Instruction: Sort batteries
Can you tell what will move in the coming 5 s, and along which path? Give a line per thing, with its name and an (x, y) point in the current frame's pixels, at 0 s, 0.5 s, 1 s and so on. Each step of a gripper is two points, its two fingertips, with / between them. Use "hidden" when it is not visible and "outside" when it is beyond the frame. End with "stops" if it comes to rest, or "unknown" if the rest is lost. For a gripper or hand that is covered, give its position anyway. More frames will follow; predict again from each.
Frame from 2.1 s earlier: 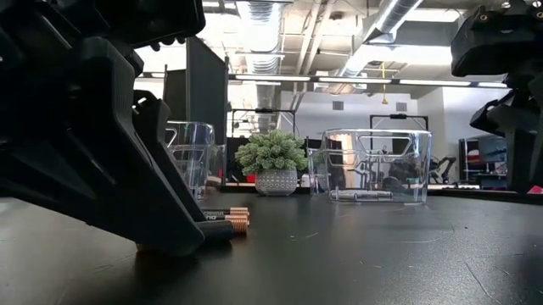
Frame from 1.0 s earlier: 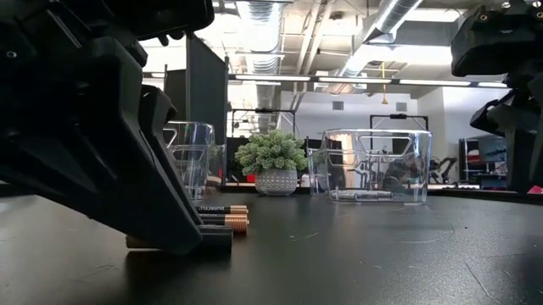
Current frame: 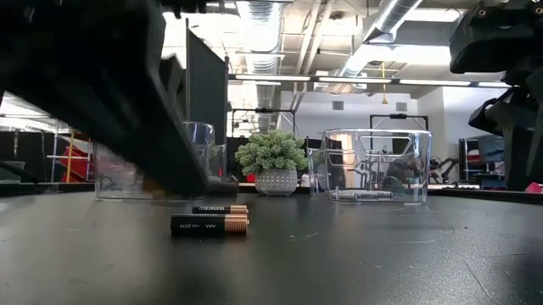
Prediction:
black and gold battery: (190, 186) (188, 149) (186, 111) hidden (173, 183) (172, 188) stops
left gripper: (196, 193)/(204, 189) (192, 153)/(199, 151) (188, 114)/(194, 113) (179, 147)/(183, 146) (170, 181)/(175, 179) (169, 188)/(174, 187) (167, 189)/(177, 187) (184, 146)/(195, 144) (199, 73)/(207, 65) (221, 41)/(225, 26) (252, 81)/(260, 63)
right gripper: (532, 180)/(514, 189) (475, 175)/(468, 180) (419, 169)/(422, 171) (373, 158)/(381, 167) (359, 157)/(368, 167) (357, 157)/(367, 167) (357, 157)/(367, 167) (357, 157)/(367, 167) (393, 169)/(399, 176) (445, 177)/(449, 181) (471, 181)/(475, 179)

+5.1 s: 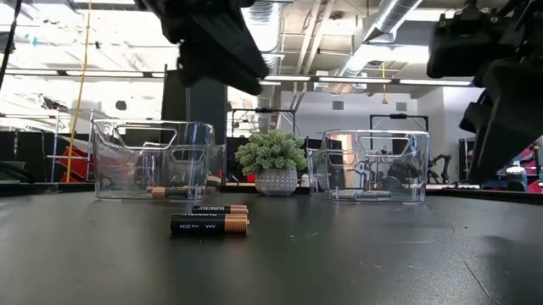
left gripper: (259, 91)/(267, 73) (296, 77)/(311, 52) (282, 85)/(290, 67) (244, 114)/(243, 99) (221, 163)/(219, 155) (238, 208)/(231, 202) (252, 208)/(243, 203) (249, 211)/(251, 205) stops
right gripper: (474, 181)/(478, 179) (475, 182)/(481, 180) (474, 181)/(480, 179) (473, 182)/(477, 180) (466, 180)/(468, 180) (457, 180)/(462, 181) (456, 180)/(461, 181) (453, 177)/(459, 180) (476, 172)/(477, 170) stops

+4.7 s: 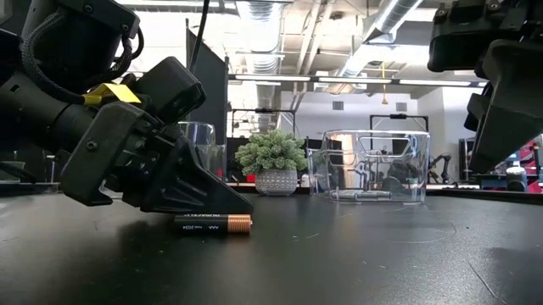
left gripper: (252, 210)/(250, 206) (252, 210)/(250, 206) (225, 171)/(226, 168) (199, 132)/(201, 130) (179, 153)/(182, 151) (170, 182)/(174, 180) (166, 183)/(173, 181) (163, 181)/(173, 178) (170, 96)/(172, 89) (176, 11)/(171, 0) (177, 58)/(180, 42)
right gripper: (476, 172)/(475, 170) (474, 172)/(473, 170) (450, 167)/(452, 170) (426, 162)/(430, 170) (396, 160)/(403, 171) (371, 160)/(381, 171) (364, 159)/(374, 170) (364, 159)/(374, 170) (380, 156)/(389, 169) (396, 153)/(404, 168) (425, 152)/(427, 167)

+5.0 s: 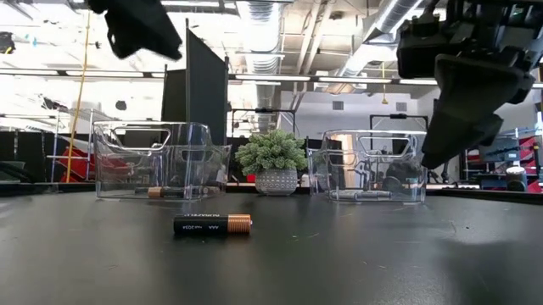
left gripper: (177, 58)/(180, 42) (186, 114)/(188, 94) (188, 110)/(188, 93) (189, 107)/(188, 92) (191, 103)/(187, 91) (264, 235)/(253, 213) (284, 232)/(266, 215) (283, 230)/(274, 220) (283, 230)/(274, 220) (256, 108)/(254, 105) (203, 98)/(207, 95)
right gripper: (425, 152)/(427, 167) (444, 151)/(442, 164) (451, 153)/(449, 164) (458, 156)/(455, 164) (465, 158)/(462, 164) (484, 153)/(478, 163) (484, 152)/(477, 167) (484, 152)/(477, 167) (484, 152)/(477, 167) (467, 147)/(463, 161) (433, 146)/(433, 160)

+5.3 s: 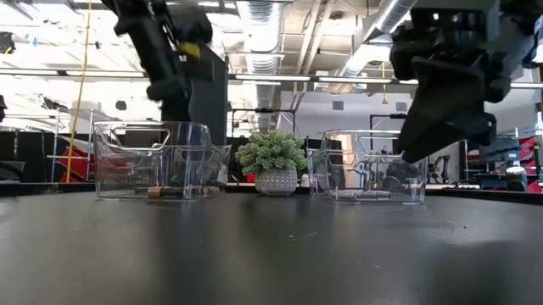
left gripper: (179, 140)/(183, 138) (173, 170)/(178, 168) (169, 188)/(176, 186) (167, 188)/(179, 186) (174, 154)/(186, 151) (196, 105)/(204, 99) (223, 58)/(228, 48) (227, 33)/(228, 19) (227, 43)/(225, 29) (217, 48)/(212, 30) (216, 49)/(210, 30)
right gripper: (400, 148)/(406, 161) (379, 150)/(388, 163) (365, 152)/(376, 164) (364, 152)/(375, 164) (364, 152)/(375, 164) (390, 165)/(399, 176) outside outside outside outside outside

